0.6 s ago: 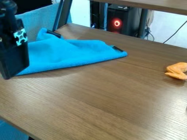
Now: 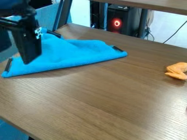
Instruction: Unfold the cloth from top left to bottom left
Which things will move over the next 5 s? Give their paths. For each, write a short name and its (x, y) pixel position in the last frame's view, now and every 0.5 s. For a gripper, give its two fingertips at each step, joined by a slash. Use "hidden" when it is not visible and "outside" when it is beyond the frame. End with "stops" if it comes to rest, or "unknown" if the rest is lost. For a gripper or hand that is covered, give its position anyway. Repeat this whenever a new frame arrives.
black robot gripper: (26, 64)/(0, 52) (35, 50)/(12, 41) (43, 37)/(24, 29) (52, 24)/(35, 18) (52, 22)/(36, 17) (49, 22)/(34, 18) (46, 26)/(31, 24) (46, 32)/(30, 32) (49, 33)/(34, 33) (50, 32)/(39, 32) (48, 33)/(46, 32)

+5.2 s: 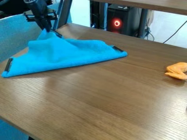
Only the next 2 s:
blue cloth with black corner strips: (60, 54) (59, 52) (59, 55) (61, 61) (61, 70)
black robot gripper: (49, 32)/(46, 31) (58, 26)/(57, 24) (60, 38)/(61, 36) (55, 60)/(58, 57) (51, 86)/(57, 81)

